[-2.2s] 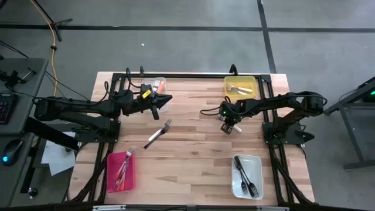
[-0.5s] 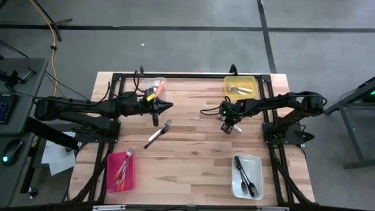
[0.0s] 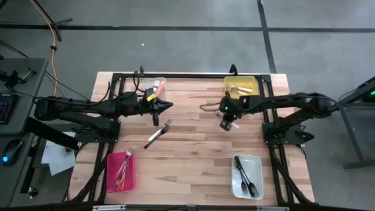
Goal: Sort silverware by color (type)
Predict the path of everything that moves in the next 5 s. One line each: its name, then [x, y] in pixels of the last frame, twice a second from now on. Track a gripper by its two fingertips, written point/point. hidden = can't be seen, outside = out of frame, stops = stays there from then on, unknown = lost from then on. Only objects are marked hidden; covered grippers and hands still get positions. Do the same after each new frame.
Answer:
white-handled fork: [227, 120] [210, 98] [206, 97] hidden [213, 81] [215, 83] [216, 84] hidden hidden hidden hidden
robot's right gripper: [225, 118]/[225, 118] [210, 96]/[210, 95] [205, 99]/[205, 98] [209, 90]/[209, 90] [234, 74]/[234, 74] [232, 77]/[232, 77] [225, 79]/[225, 79] [208, 87]/[209, 86] [203, 90]/[208, 87] stops

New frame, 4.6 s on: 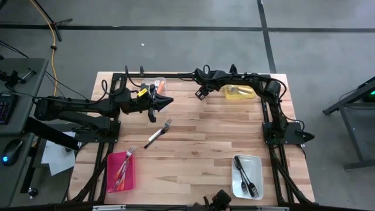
white-handled fork: hidden hidden hidden hidden hidden [218, 87] [216, 87] [213, 95] [210, 108] [220, 103] [233, 93]
robot's right gripper: [205, 90]/[210, 86] [206, 90]/[210, 86] [206, 91]/[210, 87] [207, 89]/[209, 87] [208, 89]/[208, 89] [200, 91]/[200, 91] [207, 81]/[207, 81] [214, 104]/[214, 104] [209, 110]/[209, 110] [229, 74]/[229, 74] [235, 76]/[235, 76]

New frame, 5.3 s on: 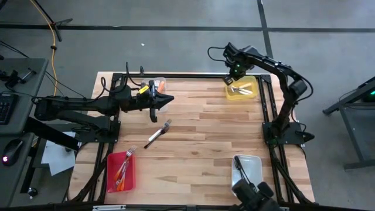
robot's left gripper: [174, 98]/[174, 98] [174, 97]/[174, 97] [174, 98]/[174, 98] [174, 100]/[174, 100] [174, 100]/[174, 100] [174, 102]/[174, 102] [175, 102]/[175, 103] [173, 100]/[174, 107] [171, 99]/[173, 108] [151, 117]/[156, 124] [150, 129]/[156, 135]
robot's right gripper: [236, 80]/[236, 80] [225, 75]/[225, 75] [209, 97]/[209, 97] [204, 106]/[204, 106] [204, 103]/[204, 103] [204, 102]/[204, 102] [204, 103]/[204, 101] stops

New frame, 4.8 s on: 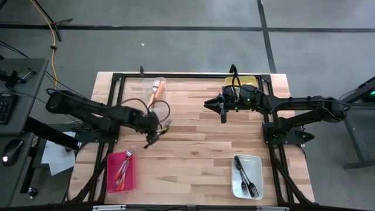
white-handled fork: [160, 130] [160, 130] [160, 130] [160, 130] [160, 130] [160, 130] [165, 116] [173, 97] [179, 101] [193, 104] [198, 104]
robot's left gripper: [151, 126]/[156, 134] [151, 128]/[157, 134] [151, 127]/[156, 133] [153, 128]/[157, 135] [155, 131]/[155, 132] [155, 131]/[155, 131] [161, 120]/[161, 120] [174, 102]/[174, 103] [177, 105]/[177, 106] [193, 107]/[193, 108] [197, 108]/[197, 108]

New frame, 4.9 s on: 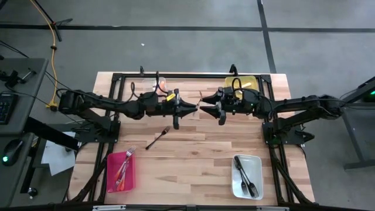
white-handled fork: [198, 104] [198, 104] [198, 104] [198, 104] [201, 104] [204, 104] [205, 100] [207, 95] [221, 87] [239, 79] [238, 83]
robot's left gripper: [197, 108]/[197, 108] [197, 108]/[197, 108] [197, 108]/[197, 109] [197, 106]/[197, 110] [181, 103]/[182, 110] [161, 103]/[162, 108] [160, 104]/[160, 105] [160, 103]/[160, 103] [159, 100]/[159, 100] stops
robot's right gripper: [200, 107]/[200, 100] [196, 107]/[196, 100] [196, 104]/[195, 103] [195, 104]/[195, 103] [201, 104]/[201, 104] [203, 109]/[203, 108] [203, 104]/[203, 104] [203, 103]/[204, 102] [228, 66]/[229, 65] [239, 73]/[239, 73] [240, 86]/[240, 86]

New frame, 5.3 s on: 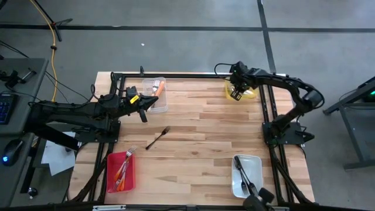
robot's left gripper: [158, 98]/[158, 98] [158, 97]/[158, 97] [158, 97]/[158, 97] [158, 97]/[158, 97] [159, 99]/[159, 99] [160, 107]/[160, 107] [160, 107]/[160, 107] [160, 107]/[160, 107] [160, 107]/[160, 107] [160, 106]/[161, 109] [161, 106]/[162, 114]
robot's right gripper: [239, 88]/[239, 88] [237, 90]/[239, 88] [237, 90]/[239, 87] [235, 87]/[242, 81] [216, 103]/[218, 99] [206, 111]/[207, 102] [205, 108]/[205, 103] [205, 108]/[205, 107] stops

